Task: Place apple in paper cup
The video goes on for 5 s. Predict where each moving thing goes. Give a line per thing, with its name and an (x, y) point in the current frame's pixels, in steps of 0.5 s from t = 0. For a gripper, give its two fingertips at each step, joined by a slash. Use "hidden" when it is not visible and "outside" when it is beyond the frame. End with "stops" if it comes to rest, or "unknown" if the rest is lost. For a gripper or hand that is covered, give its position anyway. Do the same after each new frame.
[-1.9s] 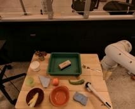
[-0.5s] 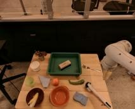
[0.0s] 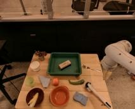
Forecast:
robot's right gripper: (104, 79)/(101, 64) (103, 80)/(94, 66) (101, 79)/(85, 70) (100, 79)/(84, 71) (91, 78)/(75, 75) (80, 80)/(64, 79) (74, 80)/(59, 81) (71, 81)/(56, 82) (71, 81)/(56, 82) (69, 81)/(53, 81) (64, 80)/(49, 82)

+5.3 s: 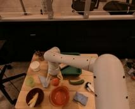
red apple: (55, 82) (55, 82) (55, 82) (55, 82) (55, 82) (55, 82) (55, 81) (52, 78) (49, 74) (47, 70) (45, 67)
robot's right gripper: (62, 81)/(47, 82) (61, 81)/(46, 83) (62, 82)/(47, 83) (61, 83)/(49, 84) (57, 83)/(53, 84) (55, 83)/(55, 83) (54, 82)/(54, 82) (52, 81)/(51, 81) (47, 77)/(46, 77) (47, 72)/(46, 72) (46, 69)/(45, 69)

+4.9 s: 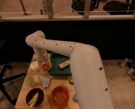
red apple: (46, 67) (44, 65) (44, 65) (41, 63) (38, 61) (36, 59) (35, 59) (36, 60) (36, 60) stops
robot's right gripper: (46, 69)/(45, 69) (44, 67)/(44, 67) (44, 67)/(43, 67) (43, 64)/(42, 65) (41, 61)/(40, 62) (38, 62)/(37, 62) stops

